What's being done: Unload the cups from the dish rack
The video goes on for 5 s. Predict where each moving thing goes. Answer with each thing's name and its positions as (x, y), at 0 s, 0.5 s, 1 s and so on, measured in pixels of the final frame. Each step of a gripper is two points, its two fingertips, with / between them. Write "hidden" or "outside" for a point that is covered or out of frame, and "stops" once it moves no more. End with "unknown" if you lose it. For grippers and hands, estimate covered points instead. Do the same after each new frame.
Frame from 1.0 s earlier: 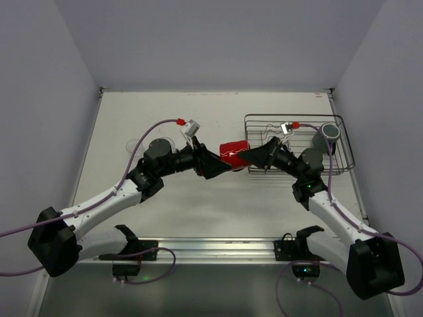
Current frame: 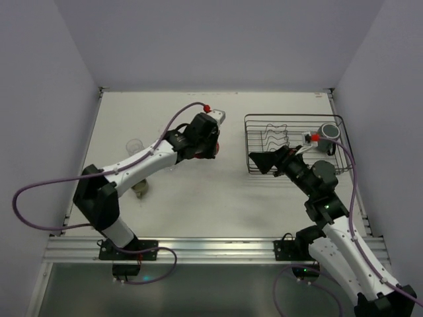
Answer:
dark grey mug: (327, 137) (327, 137) (327, 137) hidden (327, 137) (325, 138) (323, 138) (317, 137) (303, 124) (271, 135) (255, 146)
robot's left gripper: (214, 151)/(215, 152) (209, 161)/(210, 162) (201, 149)/(217, 158) (174, 125)/(196, 138) (176, 161)/(193, 177) (177, 161)/(194, 178) (179, 161)/(196, 178) (179, 160)/(197, 176) (201, 159)/(214, 173) (238, 147)/(248, 155) (252, 145)/(254, 146)
robot's right gripper: (250, 153)/(263, 152) (254, 160)/(270, 160) (260, 160)/(277, 161) (290, 137)/(311, 147) (317, 129)/(336, 143) (319, 130)/(339, 141) (318, 126)/(338, 136) (315, 125)/(333, 135) (306, 115)/(319, 126) (280, 130)/(280, 136) (264, 143)/(260, 148)

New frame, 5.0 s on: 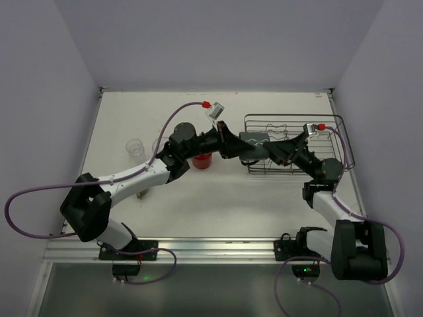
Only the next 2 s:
dark grey mug: (254, 147) (222, 151) (191, 186) (191, 189) (192, 190)
robot's left gripper: (252, 145)/(254, 146) (226, 155)/(226, 155) (196, 188)/(197, 188) (197, 191)/(205, 195) (190, 161)/(212, 171)
robot's right gripper: (264, 143)/(260, 148) (261, 147)/(262, 149) (262, 149)/(271, 151) (262, 151)/(271, 153) (266, 151)/(276, 152)

